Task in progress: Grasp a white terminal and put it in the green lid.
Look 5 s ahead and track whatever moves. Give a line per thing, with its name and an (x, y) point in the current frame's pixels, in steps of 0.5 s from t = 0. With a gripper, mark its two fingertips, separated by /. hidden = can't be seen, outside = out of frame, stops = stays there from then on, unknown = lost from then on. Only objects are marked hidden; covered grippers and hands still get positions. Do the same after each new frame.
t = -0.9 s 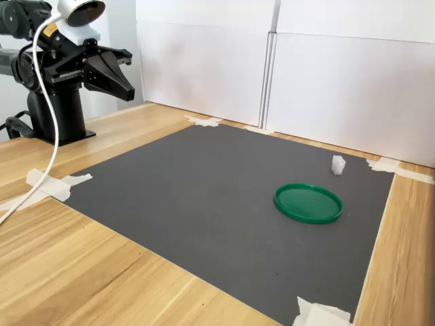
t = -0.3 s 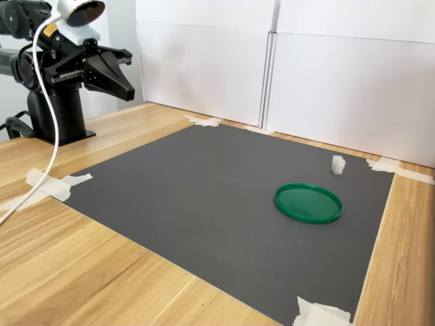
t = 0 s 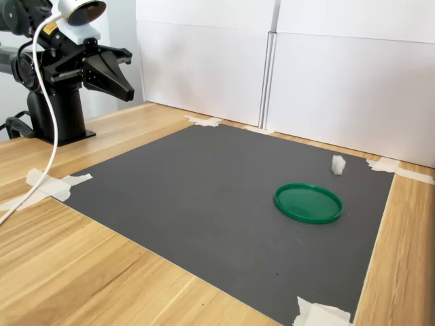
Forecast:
black robot gripper: (132, 94)/(129, 96) (158, 56)/(154, 57) (224, 54)/(220, 56) (283, 58)/(280, 60) (308, 75)/(311, 76) (316, 91)/(326, 94) (318, 102)/(335, 110) (320, 114)/(345, 126) (323, 127)/(351, 141) (328, 141)/(355, 156) (332, 155)/(360, 171)

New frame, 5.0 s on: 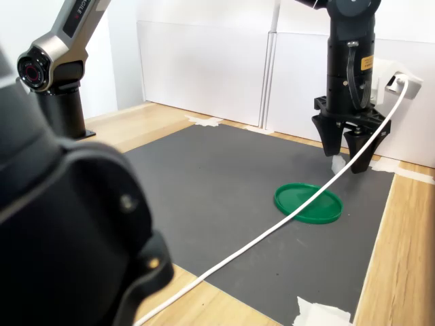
white terminal block: (338, 165) (338, 165) (340, 161) (349, 143) (334, 148) (301, 180) (301, 191) (303, 195) stops
black robot gripper: (332, 155)/(360, 171) (329, 160)/(352, 174) (329, 162)/(348, 172) (338, 145)/(357, 154) (325, 149)/(343, 158) (291, 179)/(307, 191) (290, 190)/(309, 202) (305, 177)/(326, 189) outside outside (136, 29)/(133, 31)

